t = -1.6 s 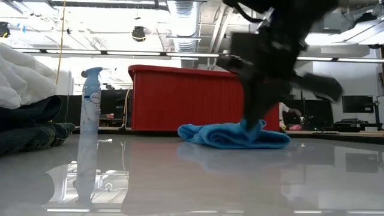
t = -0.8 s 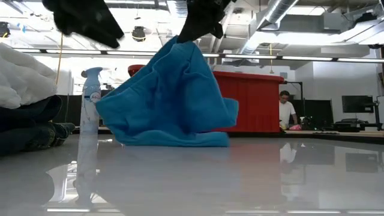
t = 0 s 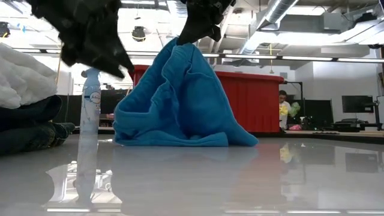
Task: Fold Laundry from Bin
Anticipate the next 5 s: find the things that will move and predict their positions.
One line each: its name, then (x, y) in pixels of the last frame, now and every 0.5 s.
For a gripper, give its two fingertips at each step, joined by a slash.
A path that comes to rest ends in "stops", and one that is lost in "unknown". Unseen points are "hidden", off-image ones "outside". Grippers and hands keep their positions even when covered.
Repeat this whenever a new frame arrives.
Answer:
blue shorts: (176, 105) (179, 101) (182, 98) (187, 90) (172, 69) (174, 87) (201, 123) (219, 126) (221, 131) (223, 136) (221, 137)
robot's left gripper: (130, 71)/(139, 63) (134, 93)/(143, 87) (124, 121)/(131, 113) (129, 42)/(129, 41) outside outside (143, 99)/(143, 99) (160, 99)/(161, 95) (184, 90)/(187, 83) (186, 129)/(190, 126) (178, 139)/(181, 135)
robot's right gripper: (180, 46)/(180, 46) (178, 45)/(179, 46) (182, 50)/(182, 50) (206, 41)/(206, 41) outside (227, 9)/(228, 10) (230, 84)/(231, 84) (229, 92)/(230, 92) (227, 105)/(228, 106) (236, 114)/(242, 113) (261, 80)/(259, 86)

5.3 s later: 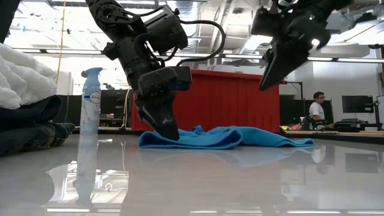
blue shorts: (220, 137) (220, 137) (234, 135) (249, 133) (240, 140) (241, 140) (241, 140) (241, 140) (237, 140) (217, 138) (197, 132)
robot's left gripper: (177, 138)/(180, 135) (178, 138)/(181, 135) (177, 139)/(181, 135) (176, 139)/(179, 136) (175, 140)/(179, 136) (176, 139)/(181, 134) (179, 138)/(185, 131) (183, 136)/(190, 130) (195, 127)/(203, 121) (159, 140)/(162, 140) (167, 105)/(168, 105)
robot's right gripper: (265, 87)/(261, 89) (269, 138)/(264, 135) (268, 128)/(267, 128) (273, 111)/(272, 114) (293, 111)/(284, 122) (295, 131)/(300, 129) (273, 129)/(284, 128) (273, 140)/(282, 140) (271, 136)/(271, 136) (265, 128)/(265, 128) (267, 128)/(267, 128)

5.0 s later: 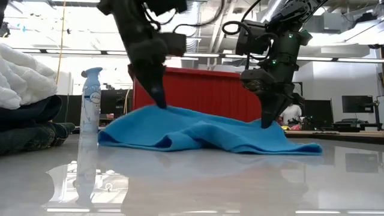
blue shorts: (197, 132) (213, 136) (223, 139) (223, 139) (221, 139) (223, 139) (223, 139) (223, 139) (222, 139) stops
robot's left gripper: (167, 105)/(168, 105) (164, 117)/(164, 117) (182, 111)/(184, 110) (182, 134)/(182, 134) (186, 122)/(186, 122) (155, 106)/(155, 106) (146, 124)/(146, 124) (149, 130)/(149, 130) (145, 134)/(145, 134) (151, 146)/(151, 146) (186, 117)/(186, 117)
robot's right gripper: (267, 128)/(267, 128) (268, 129)/(269, 129) (269, 129)/(269, 129) (269, 129)/(269, 129) (268, 129)/(269, 129) (271, 129)/(272, 129) (271, 129)/(271, 129) (271, 129)/(271, 129) (271, 129)/(271, 129) (270, 128)/(270, 128) (258, 125)/(258, 125)

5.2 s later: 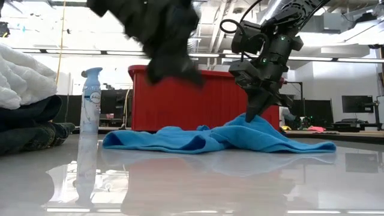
blue shorts: (219, 137) (218, 137) (214, 136) (210, 134) (207, 133) (209, 133) (217, 134) (225, 137) (227, 137) (222, 135) (217, 132)
robot's left gripper: (207, 88)/(207, 88) (188, 105)/(188, 105) (182, 140)/(182, 140) (189, 138)/(189, 138) (189, 109)/(189, 109) (142, 121)/(142, 121) (143, 144)/(143, 144) (191, 124)/(191, 124) (214, 73)/(214, 73) (200, 103)/(200, 103) (201, 129)/(201, 129)
robot's right gripper: (249, 122)/(250, 122) (246, 121)/(246, 121) (236, 116)/(236, 117) (225, 109)/(225, 110) (220, 105)/(220, 106) (221, 106)/(221, 106) (220, 105)/(221, 105) (221, 105)/(221, 106) (226, 110)/(227, 110) stops

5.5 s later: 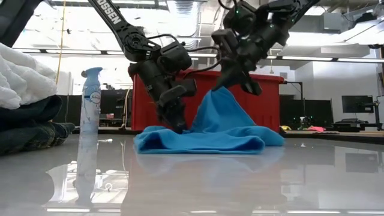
blue shorts: (211, 128) (206, 127) (207, 127) (210, 130) (213, 133) (213, 133) (218, 135) (227, 137) (235, 140) (253, 141) (268, 143)
robot's left gripper: (189, 135)/(189, 135) (194, 139)/(194, 139) (192, 137)/(192, 137) (193, 136)/(193, 136) (192, 136)/(192, 136) (192, 136)/(192, 136) (191, 135)/(191, 135) (193, 119)/(193, 119) (189, 105)/(189, 105) (177, 126)/(177, 126) (178, 136)/(178, 136)
robot's right gripper: (215, 93)/(215, 93) (209, 84)/(210, 85) (202, 79)/(204, 83) (201, 65)/(204, 77) (264, 104)/(267, 105) (228, 83)/(233, 90) (216, 122)/(217, 123) (230, 134)/(230, 134) (284, 156)/(285, 156) (334, 145)/(334, 145) (290, 105)/(290, 105)

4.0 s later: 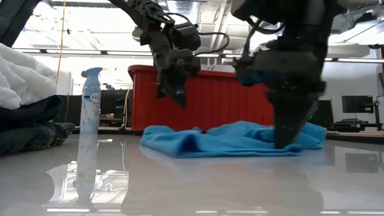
blue shorts: (235, 140) (253, 141) (268, 143) (279, 143) (280, 143) (280, 143) (279, 143) (276, 143) (267, 143) (263, 143) (256, 144)
robot's left gripper: (189, 105)/(189, 105) (177, 126)/(177, 126) (178, 136)/(178, 136) (186, 131)/(186, 131) (187, 129)/(187, 129) (183, 120)/(183, 120) (213, 91)/(213, 91) (200, 131)/(200, 131) (182, 143)/(182, 143) (176, 145)/(176, 145) (170, 144)/(170, 144)
robot's right gripper: (284, 156)/(285, 156) (334, 145)/(334, 145) (290, 105)/(290, 105) (347, 123)/(347, 123) (349, 115)/(349, 115) (368, 155)/(369, 155) (368, 158)/(368, 158) (370, 159)/(370, 159) (375, 161)/(377, 161) (366, 73)/(380, 77) (317, 123)/(318, 123)

